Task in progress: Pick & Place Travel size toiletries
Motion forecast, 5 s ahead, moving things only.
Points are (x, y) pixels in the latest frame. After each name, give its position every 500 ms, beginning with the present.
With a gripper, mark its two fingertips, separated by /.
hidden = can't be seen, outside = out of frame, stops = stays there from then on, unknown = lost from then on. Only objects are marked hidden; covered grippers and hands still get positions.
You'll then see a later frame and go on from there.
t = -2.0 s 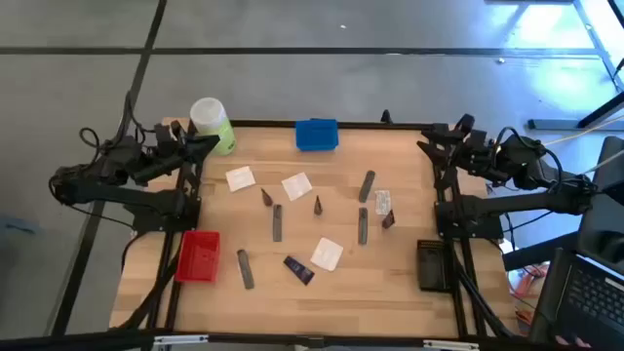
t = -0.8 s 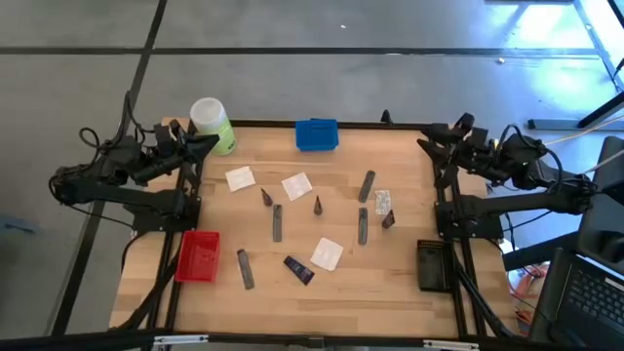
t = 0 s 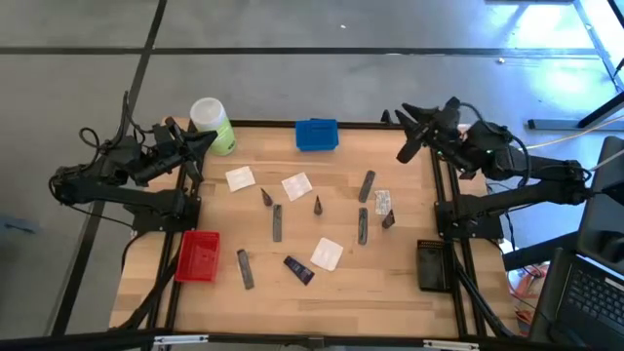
robot's right gripper: (395, 112)/(401, 106) (368, 141)/(374, 135) (372, 167)/(379, 160) (383, 182)/(391, 176) (384, 199)/(392, 194) (384, 212)/(392, 206) (388, 215)/(396, 211) (392, 215)/(396, 212) (394, 215)/(395, 215) (394, 216)/(394, 216) (384, 208)/(385, 208)

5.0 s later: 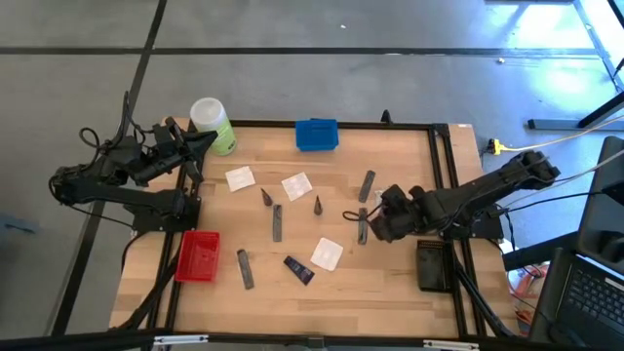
robot's right gripper: (384, 208)/(385, 208) (363, 181)/(363, 181) (349, 141)/(349, 141) (344, 114)/(344, 114) (331, 103)/(331, 103) (331, 116)/(331, 116) (339, 119)/(339, 119) stops

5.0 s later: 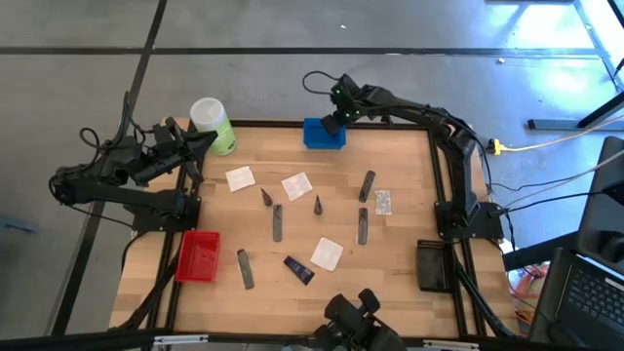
robot's right gripper: (336, 120)/(336, 120) (336, 120)/(336, 120) (336, 121)/(336, 121) (336, 122)/(336, 122) (334, 124)/(334, 124) (334, 125)/(335, 124) (333, 126)/(336, 124) (331, 123)/(337, 120) (332, 113)/(336, 110) (321, 123)/(323, 121) (315, 149)/(316, 148)

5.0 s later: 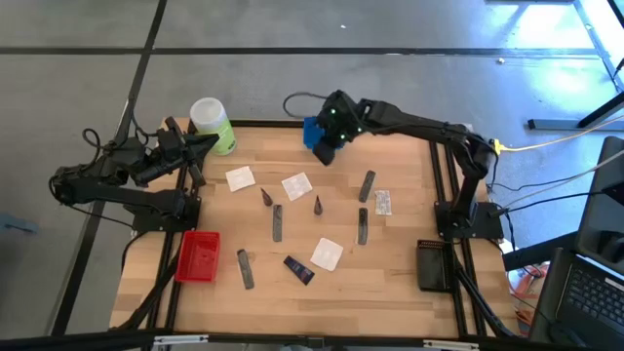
robot's right gripper: (315, 149)/(316, 148) (339, 178)/(339, 178) (358, 191)/(359, 190) (374, 211)/(374, 211) (367, 196)/(367, 196) (371, 192)/(371, 191) (371, 195)/(374, 193) (374, 200)/(381, 196) (374, 200)/(381, 197) stops

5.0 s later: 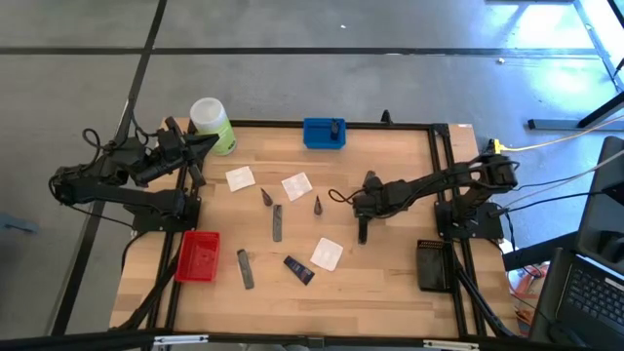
printed white sachet: hidden hidden (396, 230) (414, 253) hidden hidden hidden hidden hidden hidden hidden
robot's right gripper: (378, 201)/(379, 200) (377, 205)/(377, 205) (383, 229)/(383, 229) (405, 252)/(405, 252) (423, 256)/(423, 255) (435, 258)/(435, 258) (432, 260)/(432, 260) (429, 263)/(429, 263) (427, 267)/(427, 267) (427, 268)/(430, 267) (427, 265)/(433, 263)

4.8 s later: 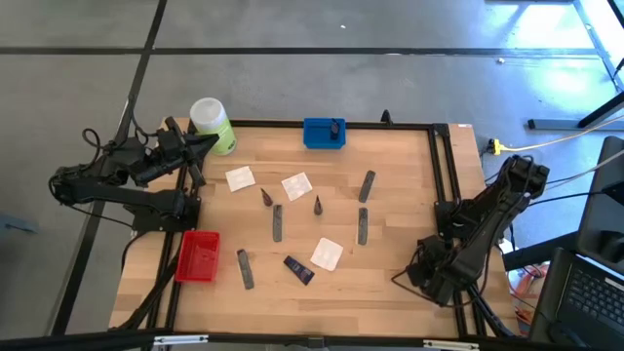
robot's left gripper: (220, 136)/(220, 137) (220, 136)/(220, 137) (220, 136)/(220, 137) (220, 136)/(220, 137) (220, 136)/(220, 137) (220, 136)/(220, 137) (219, 134)/(219, 135) (227, 150)/(227, 151) (252, 161)/(254, 175) (261, 180)/(260, 195) (270, 209)/(267, 224)
robot's right gripper: (427, 267)/(433, 265) (415, 254)/(418, 253) (390, 217)/(391, 217) (376, 198)/(376, 198) (368, 188)/(368, 188) (370, 192)/(370, 192) (386, 177)/(387, 175) stops

